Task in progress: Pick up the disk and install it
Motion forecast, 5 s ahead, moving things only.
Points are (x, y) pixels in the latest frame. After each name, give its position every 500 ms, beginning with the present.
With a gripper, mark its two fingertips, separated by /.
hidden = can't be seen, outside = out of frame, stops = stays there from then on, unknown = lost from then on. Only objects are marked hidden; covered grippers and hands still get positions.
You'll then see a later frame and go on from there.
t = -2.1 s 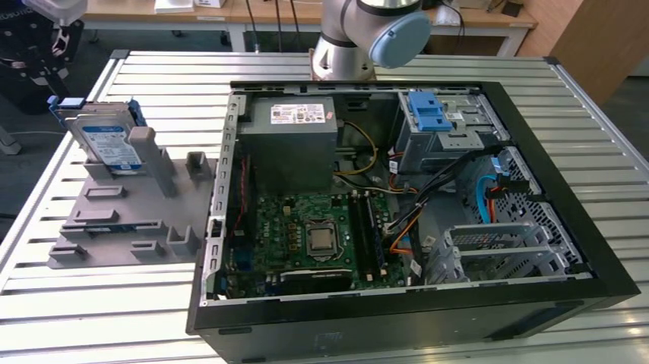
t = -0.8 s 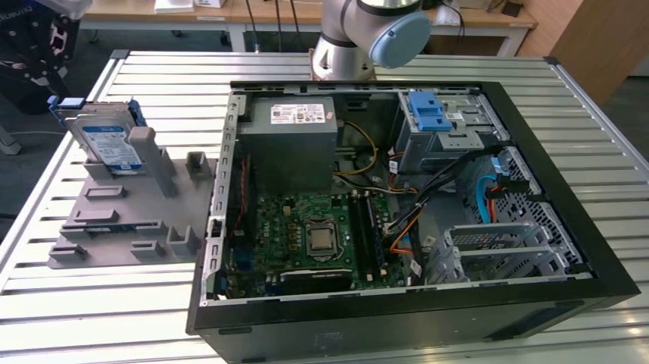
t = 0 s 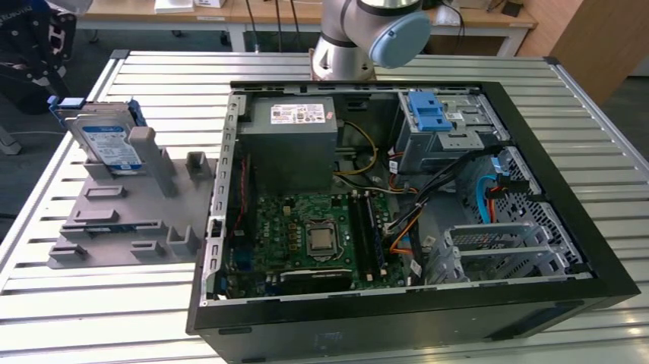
gripper: (64, 96)/(64, 96) (64, 97)/(63, 97) (63, 97)/(63, 97) (63, 97)/(63, 97) (64, 97)/(64, 98) (66, 97)/(66, 98) (69, 97)/(66, 99) (73, 93)/(63, 103) (77, 88)/(58, 108) (76, 88)/(59, 111) (79, 89)/(62, 112)

